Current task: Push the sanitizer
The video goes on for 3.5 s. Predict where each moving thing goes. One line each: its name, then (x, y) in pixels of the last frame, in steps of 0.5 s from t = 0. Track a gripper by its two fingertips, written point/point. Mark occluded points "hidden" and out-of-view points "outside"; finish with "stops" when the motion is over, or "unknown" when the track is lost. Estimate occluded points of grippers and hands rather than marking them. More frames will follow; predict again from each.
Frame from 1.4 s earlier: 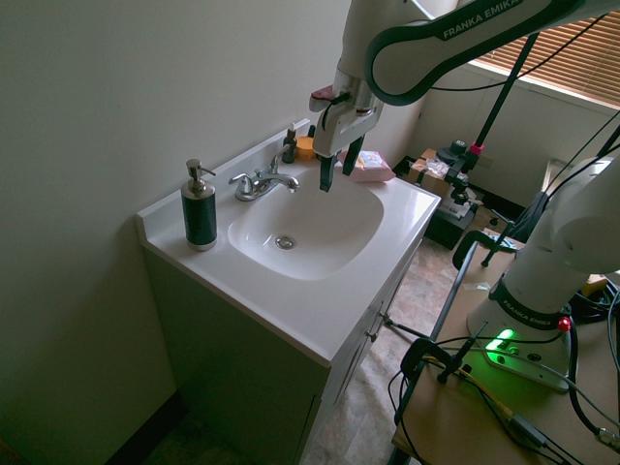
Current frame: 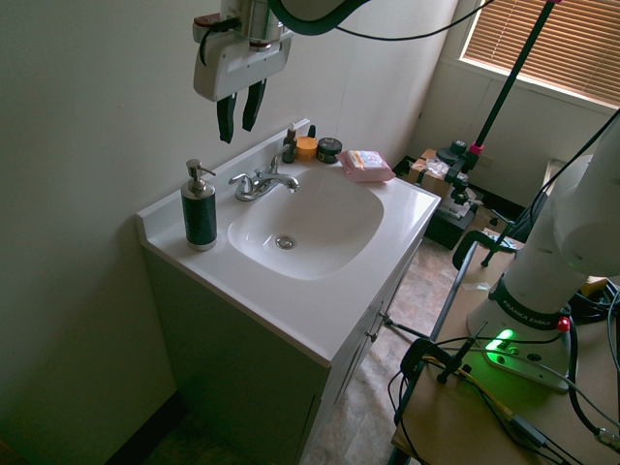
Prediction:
robot gripper: (227, 142)/(247, 131) (210, 145)/(221, 139) (195, 154)/(201, 152) (192, 159)/(196, 159) (193, 164)/(197, 163) (196, 160)/(200, 160) (204, 142)/(208, 141) (208, 132)/(212, 132)

